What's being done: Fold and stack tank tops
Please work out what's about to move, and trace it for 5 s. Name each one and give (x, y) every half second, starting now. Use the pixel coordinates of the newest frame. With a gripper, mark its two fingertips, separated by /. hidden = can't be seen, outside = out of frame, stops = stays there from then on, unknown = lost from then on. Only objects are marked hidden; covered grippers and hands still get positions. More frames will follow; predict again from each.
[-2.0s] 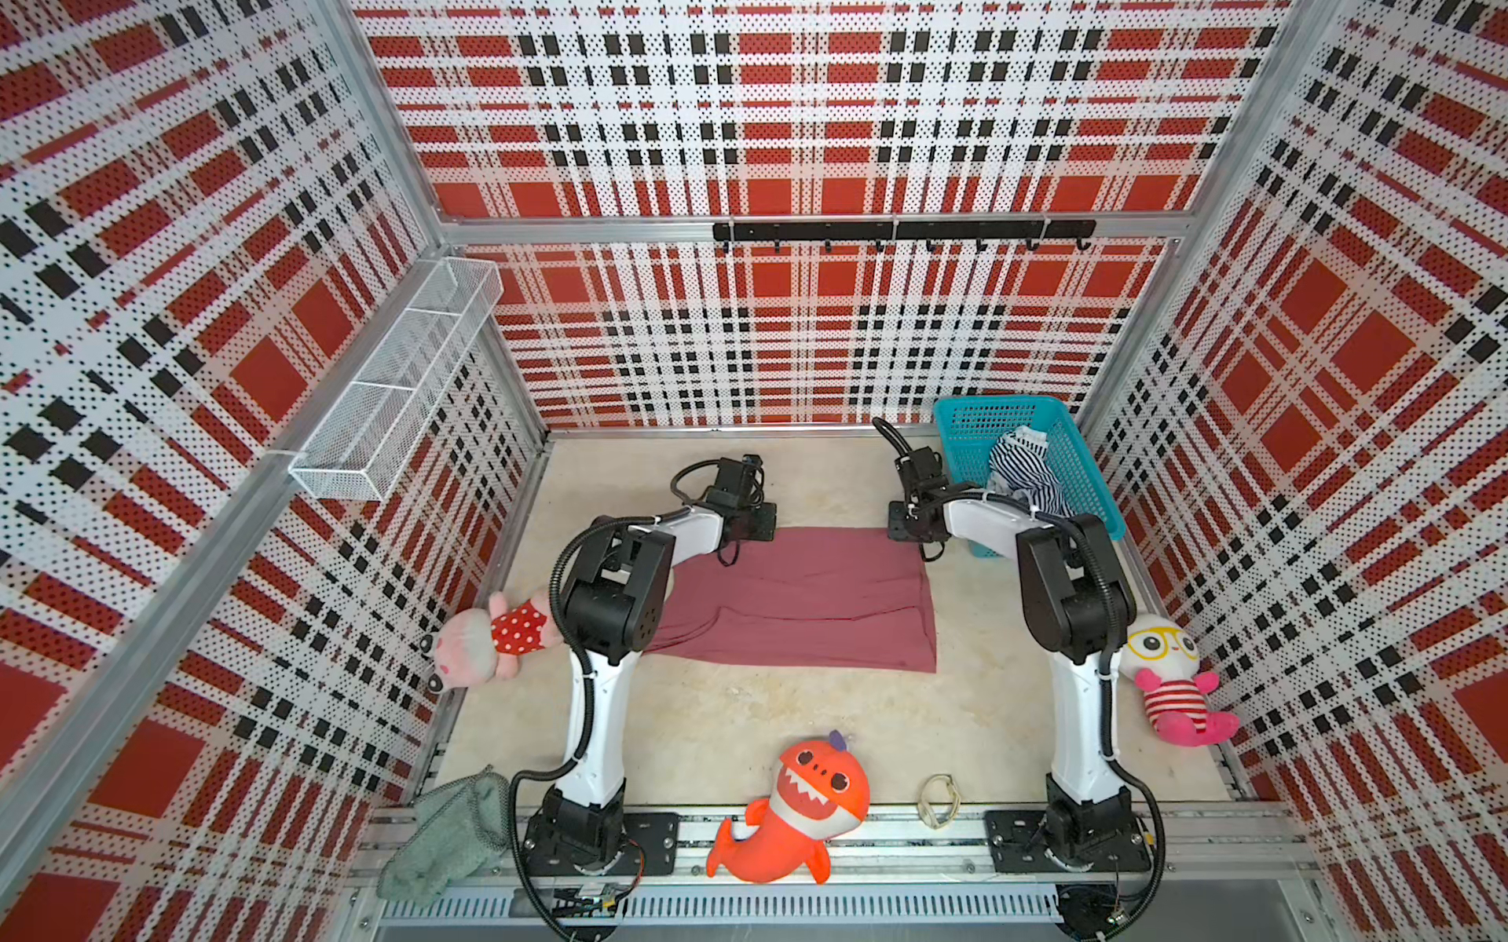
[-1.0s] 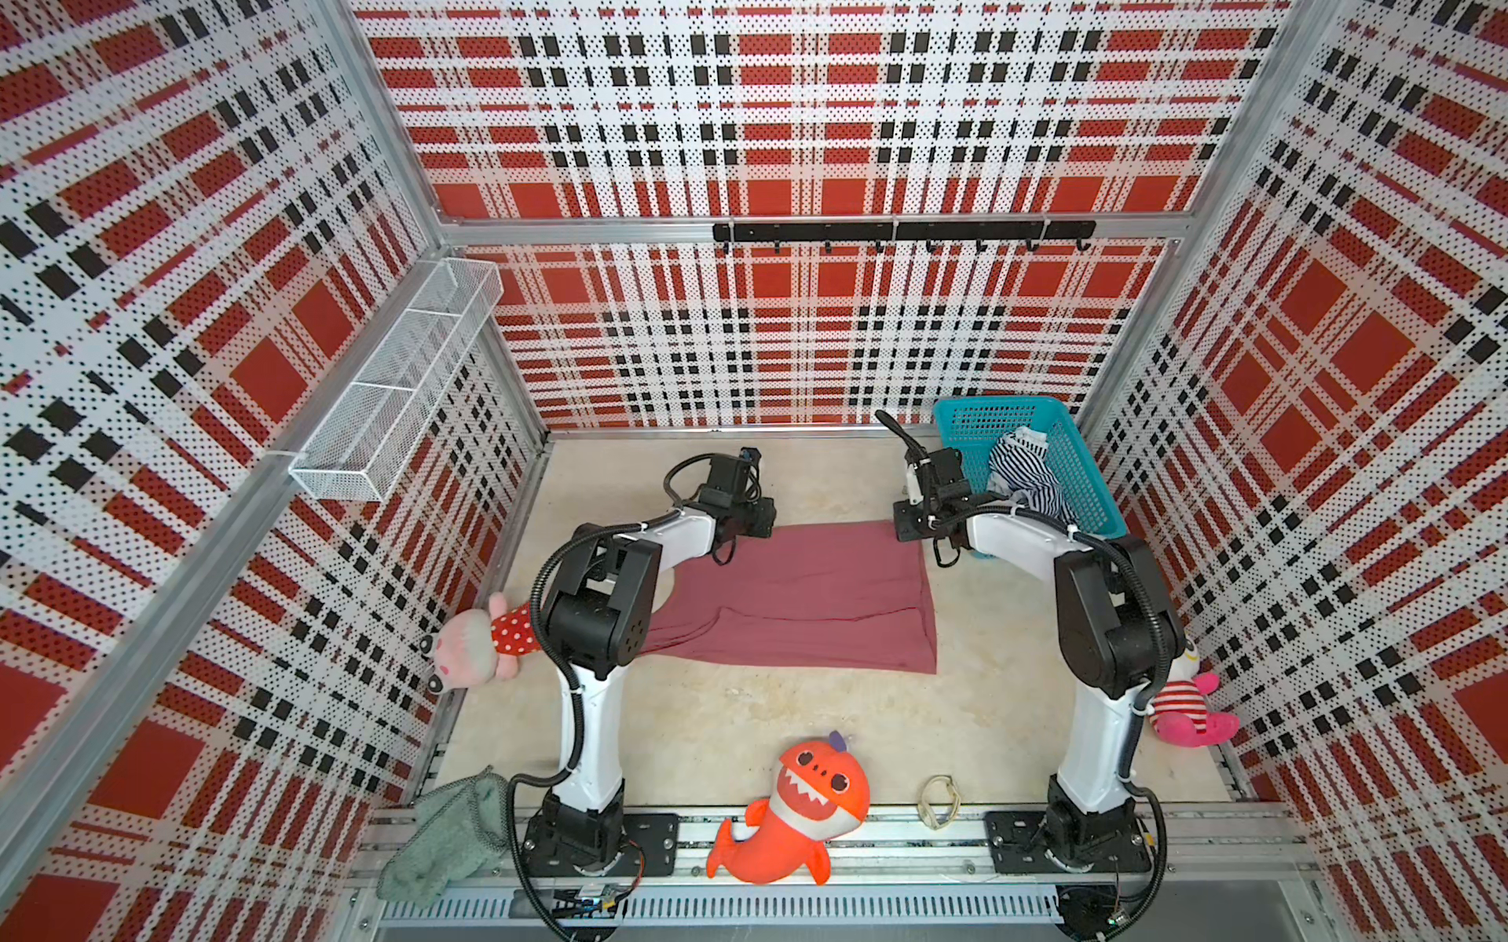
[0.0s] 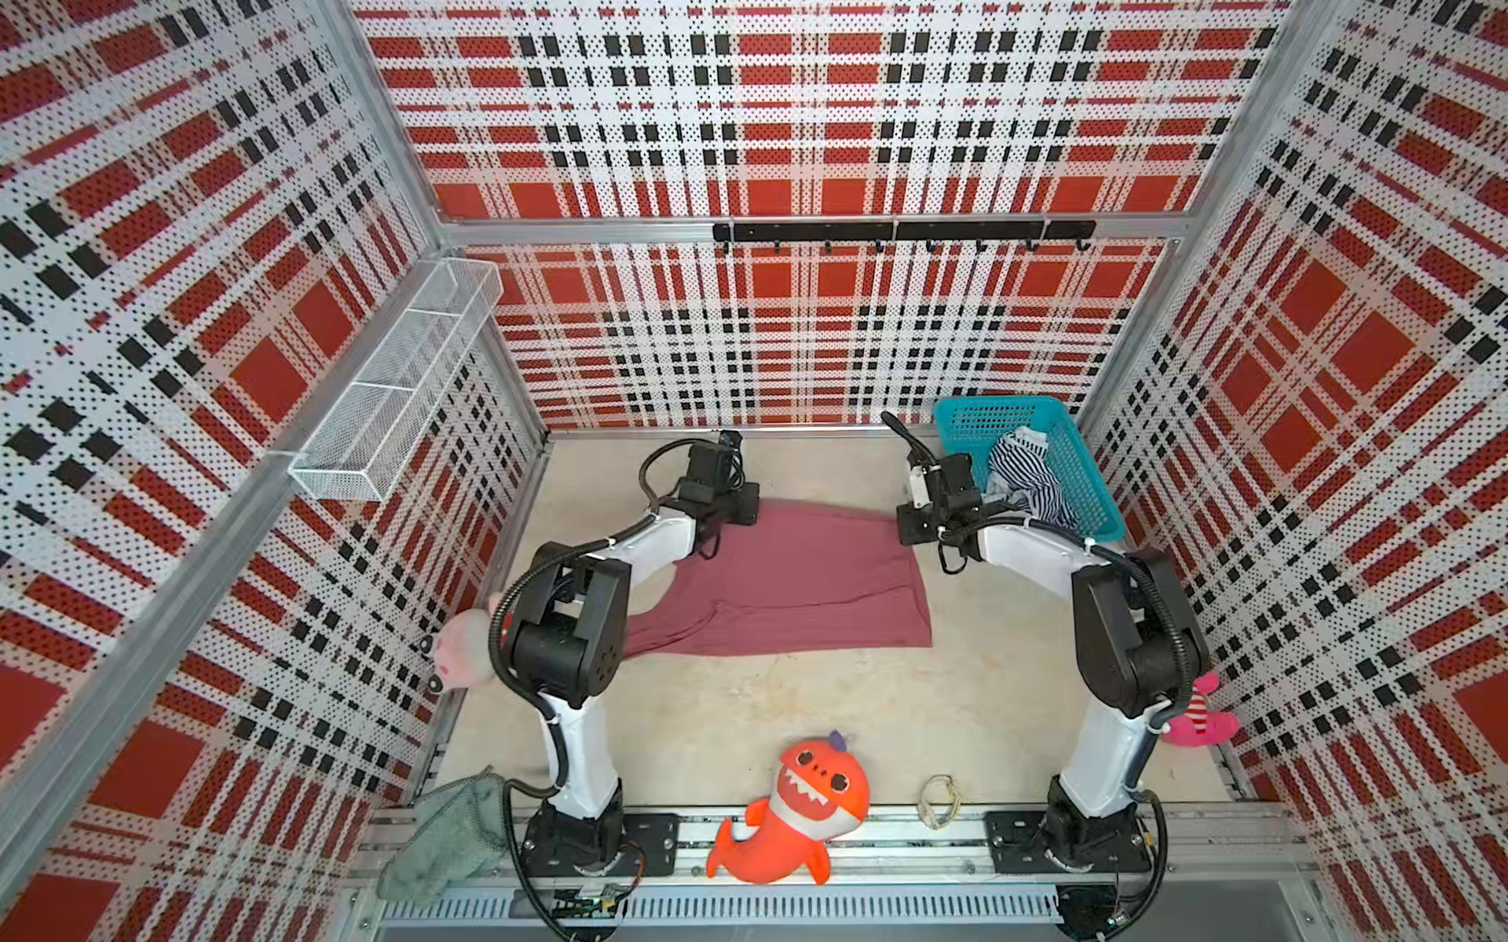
left gripper: (754, 516)/(754, 523) (749, 572)/(749, 579) (721, 579)/(719, 591) (748, 566)/(744, 578) (774, 552)/(770, 566) (781, 549)/(777, 561) (775, 553)/(773, 563) (774, 552)/(772, 559) (771, 541)/(769, 548) stops
right gripper: (902, 537)/(902, 544) (912, 565)/(914, 572) (917, 591)/(921, 605) (920, 591)/(923, 604) (922, 591)/(925, 603) (924, 591)/(926, 603) (924, 591)/(926, 603) (924, 588)/(926, 601) (922, 567)/(923, 581) (917, 546)/(919, 561) (917, 580)/(919, 590)

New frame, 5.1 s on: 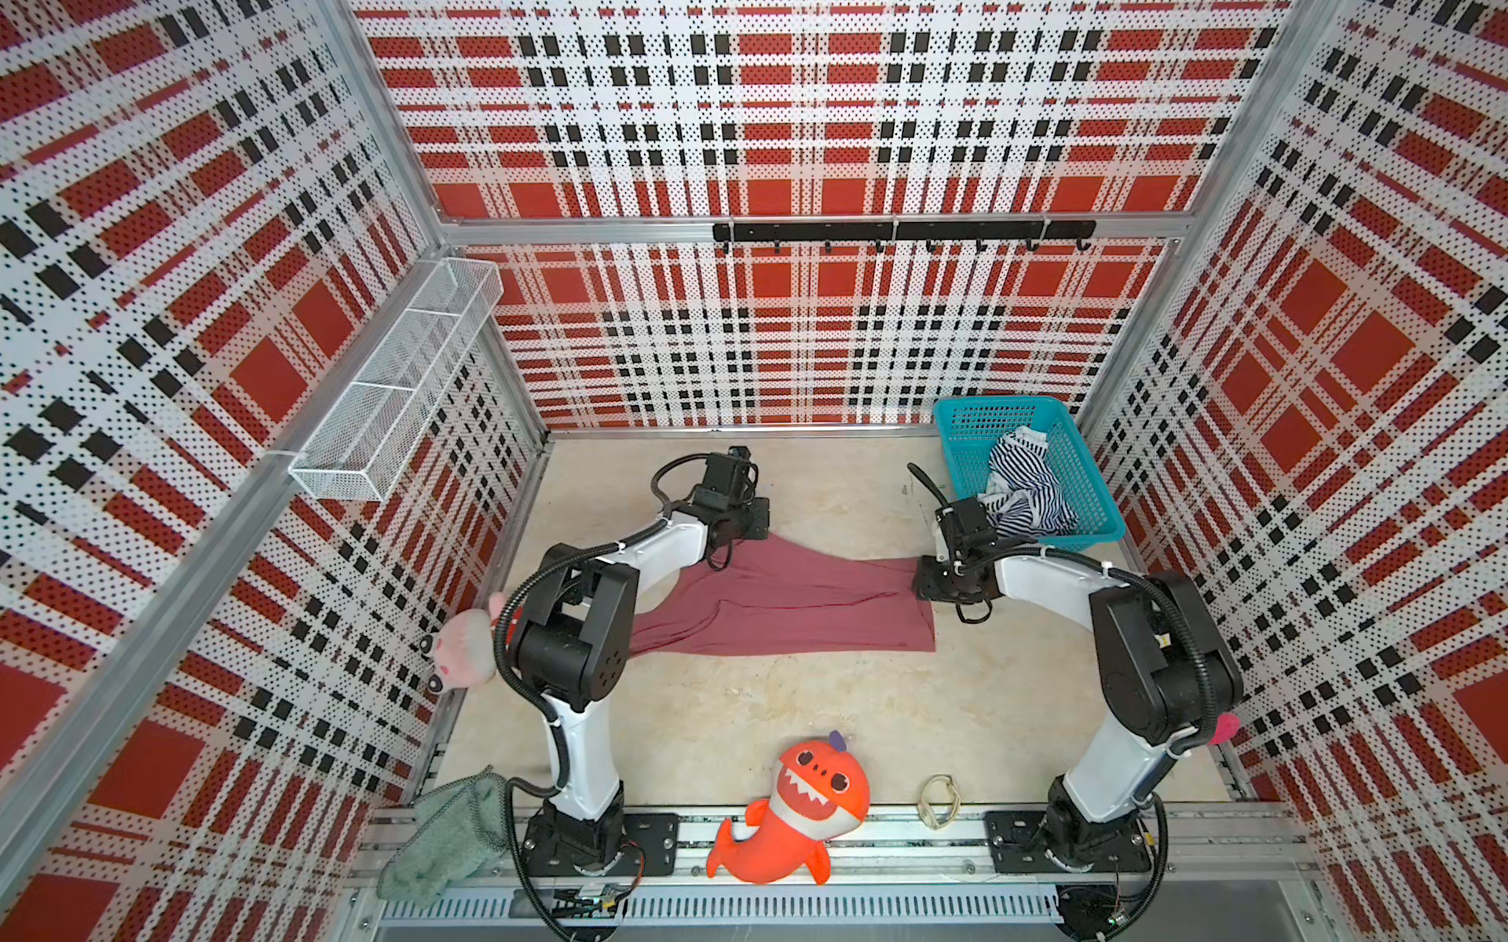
left gripper: (766, 532)/(763, 539) (763, 525)/(761, 532) (749, 490)/(749, 504) (762, 511)/(762, 525) (763, 525)/(763, 537) (763, 535)/(761, 542) (745, 528)/(742, 535) (768, 537)/(766, 544) (760, 530)/(759, 537) (752, 522)/(751, 530) (747, 518)/(747, 525)
right gripper: (917, 586)/(919, 596) (914, 563)/(917, 570) (905, 528)/(905, 535) (906, 528)/(906, 535) (907, 528)/(909, 537) (907, 495)/(907, 509) (891, 509)/(891, 523) (905, 528)/(907, 537) stops

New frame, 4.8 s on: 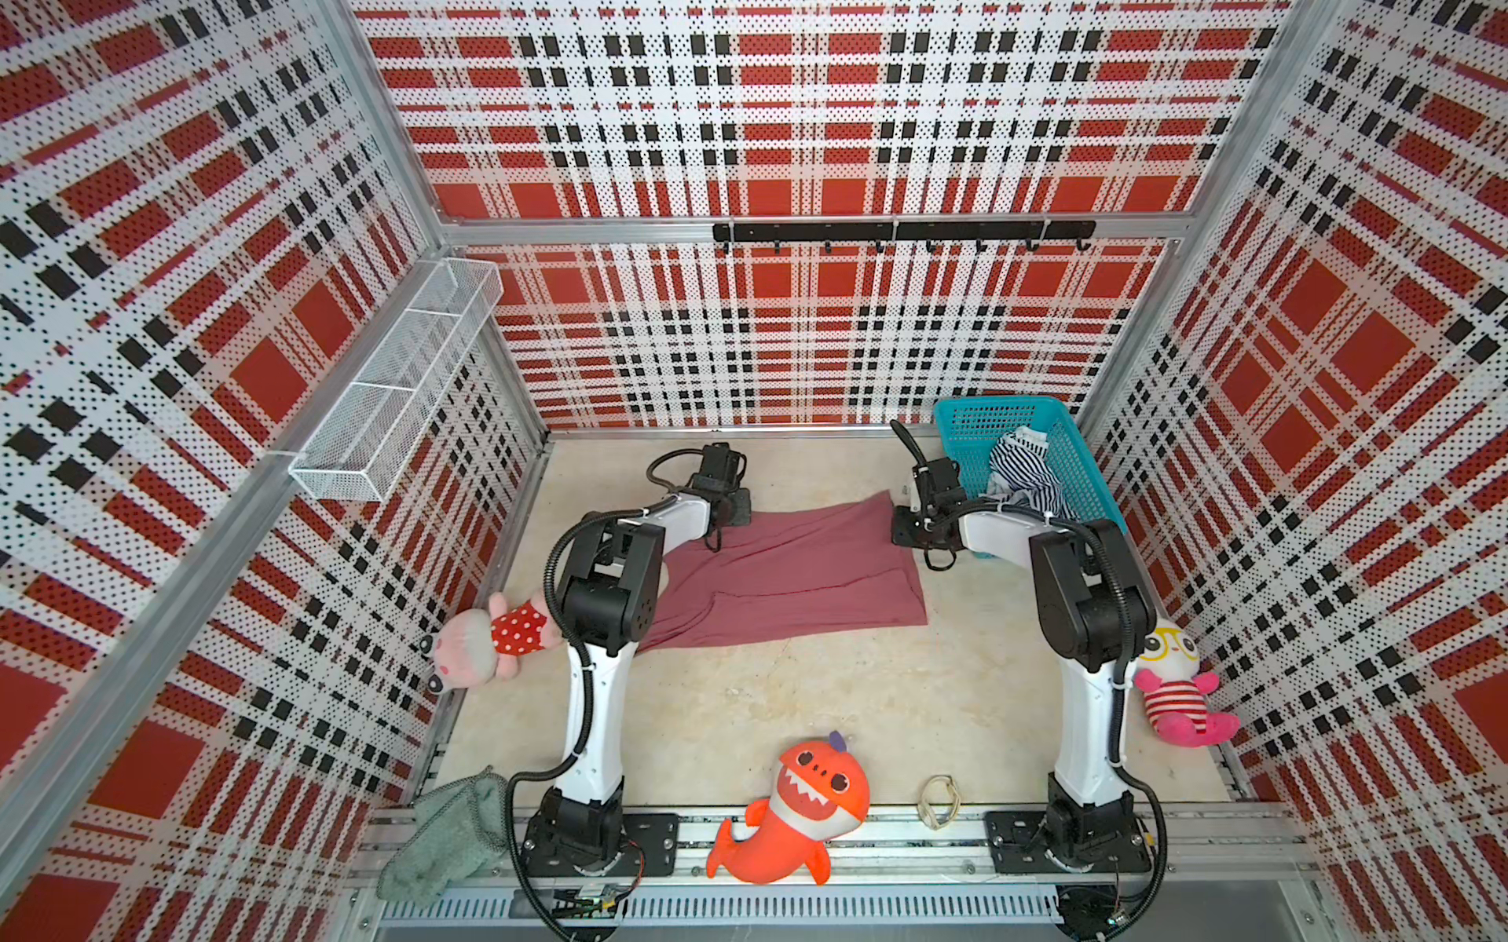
left gripper: (747, 518)/(747, 525) (747, 518)/(747, 525) (747, 518)/(747, 525) (746, 516)/(746, 523) (745, 513)/(745, 520) (743, 507)/(743, 514) (734, 543)/(733, 550) (724, 592)/(722, 600) (725, 568)/(723, 579) (734, 579)/(729, 593) (738, 598)/(731, 612)
right gripper: (893, 535)/(895, 544) (906, 523)/(907, 537) (888, 497)/(888, 511) (880, 492)/(881, 505) (879, 498)/(881, 507) (887, 504)/(889, 511) (899, 528)/(902, 536) (909, 554)/(913, 563) (895, 532)/(903, 552) (883, 540)/(889, 558) (885, 558)/(889, 572)

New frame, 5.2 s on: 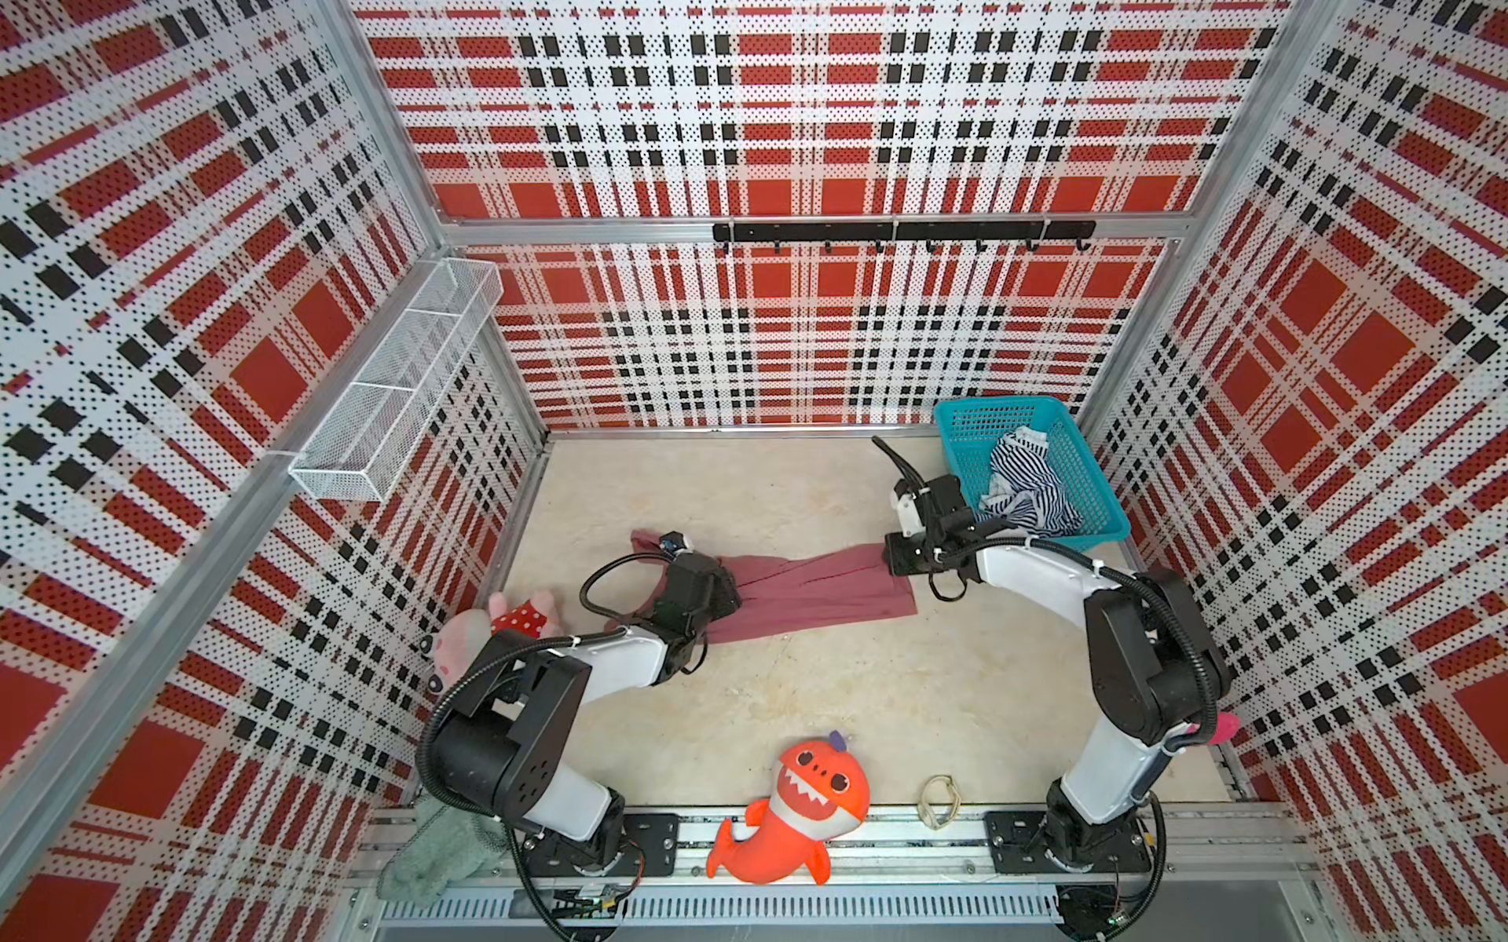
dusty red tank top: (761, 591) (763, 593) (765, 595) (769, 591) (793, 575) (804, 568) stops
left gripper: (738, 598)/(730, 612) (730, 584)/(726, 596) (728, 588)/(723, 599) (729, 585)/(724, 595) (758, 541)/(754, 551) (784, 509)/(782, 523) (811, 478)/(811, 495) (808, 548)/(811, 563) (805, 618)/(811, 631) (799, 674)/(805, 685) (766, 664)/(769, 671)
right gripper: (888, 560)/(893, 575) (867, 575)/(872, 589) (877, 580)/(880, 592) (882, 593)/(884, 602) (887, 617)/(890, 628) (882, 616)/(888, 632) (877, 615)/(886, 636) (880, 628)/(888, 647) (883, 642)/(889, 658) (883, 656)/(887, 669) (859, 666)/(861, 673)

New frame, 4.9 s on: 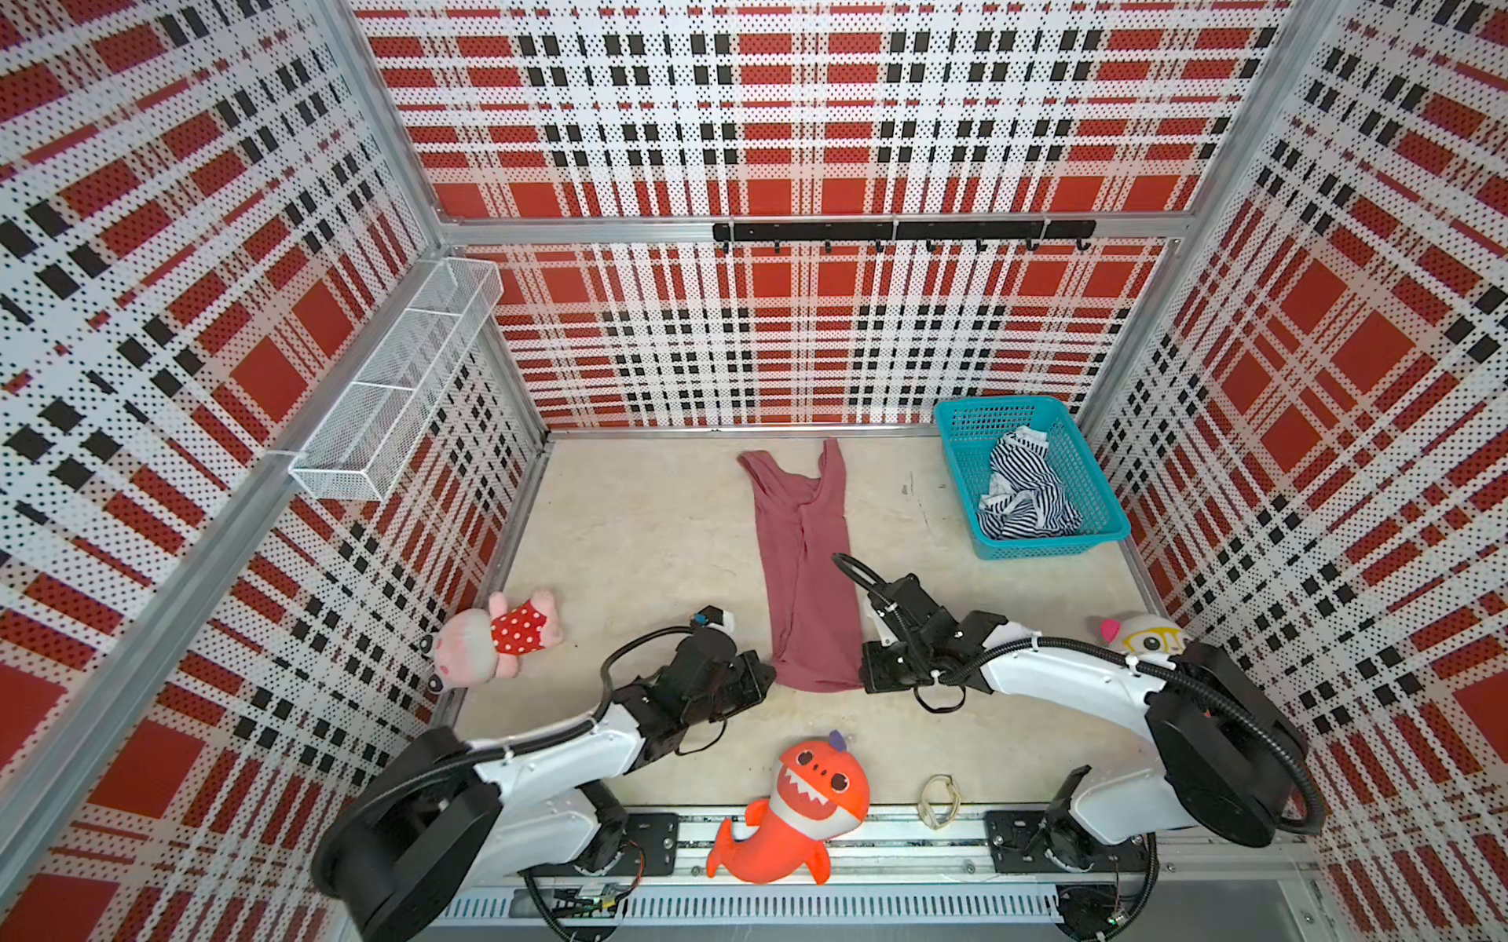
dusty red tank top: (806, 568) (801, 539) (803, 533) (803, 533) (803, 534) (803, 534) (805, 568) stops
left gripper: (770, 674)/(773, 681) (749, 626)/(752, 633) (767, 573)/(767, 581) (777, 569)/(777, 577) (786, 577)/(785, 585) (795, 585)/(793, 594) (790, 605)/(787, 619) (774, 608)/(774, 627) (759, 644)/(765, 661) stops
right gripper: (862, 678)/(865, 685) (846, 617)/(848, 624) (846, 564)/(848, 571) (846, 563)/(850, 572) (847, 576)/(851, 586) (848, 589)/(853, 600) (848, 625)/(854, 640) (851, 634)/(858, 652) (847, 651)/(852, 665) stops

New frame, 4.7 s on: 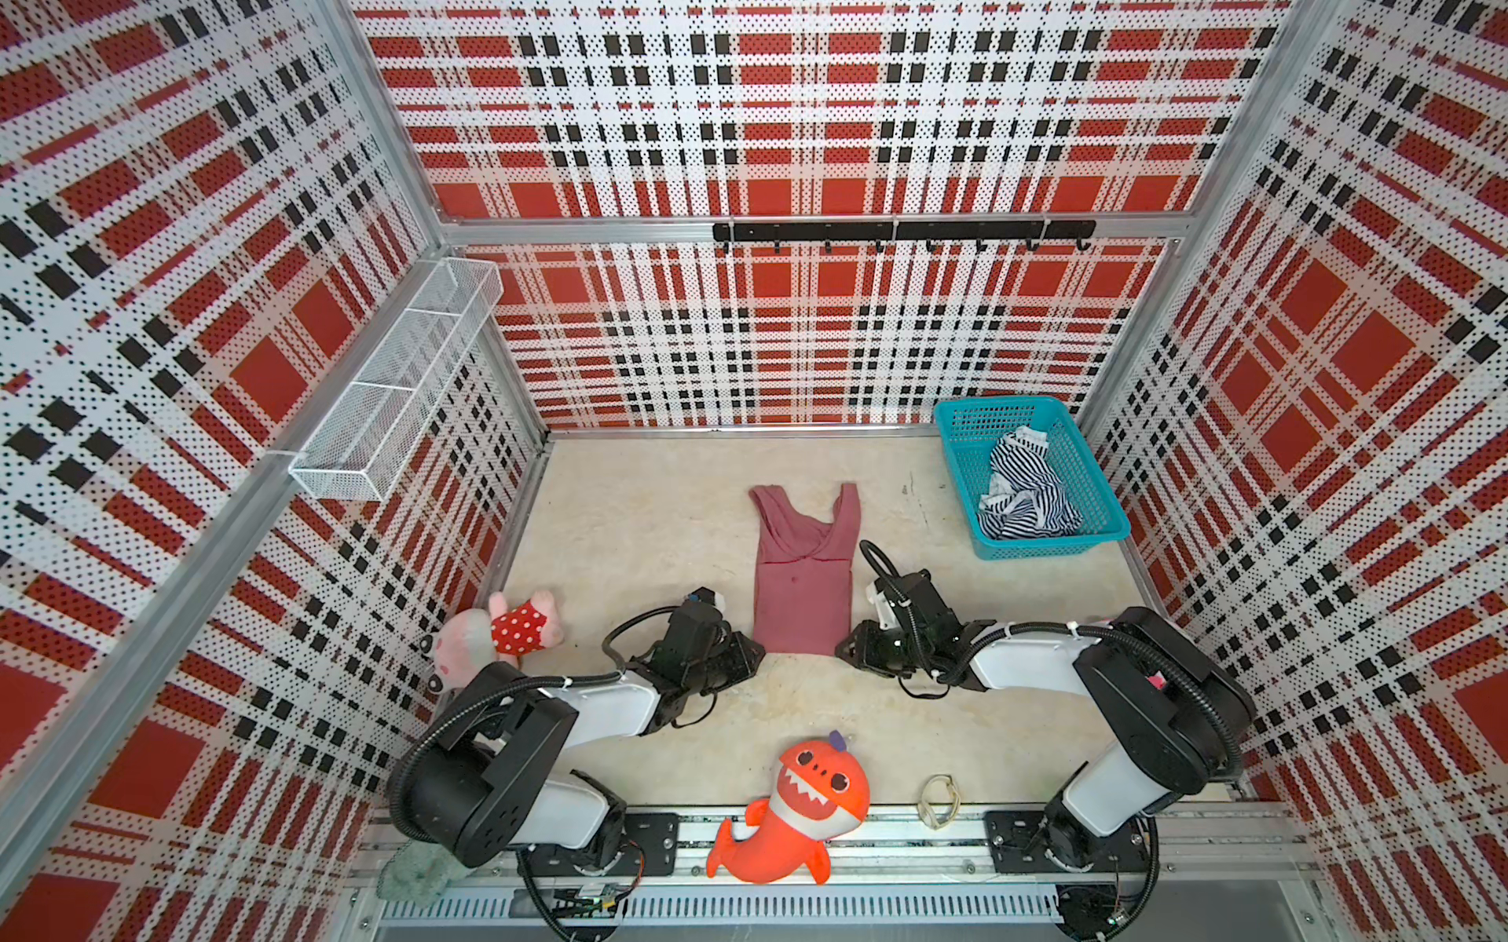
dusty red tank top: (803, 575) (806, 577) (820, 575) (820, 565) (820, 553) (820, 537) (820, 540) (823, 541) (824, 540) (825, 541) (811, 542)
left gripper: (759, 648)/(763, 657) (763, 648)/(766, 655) (775, 622)/(775, 629) (780, 575)/(780, 582) (789, 520)/(789, 528) (798, 494)/(798, 503) (793, 485)/(792, 507) (781, 523)/(784, 538) (784, 498)/(783, 516) (809, 504)/(801, 525) (813, 512)/(804, 533)
right gripper: (839, 650)/(844, 659) (853, 652)/(855, 659) (862, 631)/(865, 638) (867, 584)/(870, 591) (867, 539)/(870, 546) (866, 508)/(869, 517) (858, 516)/(865, 534) (862, 545)/(869, 562) (869, 521)/(876, 542) (860, 537)/(867, 553) (824, 536)/(833, 550)

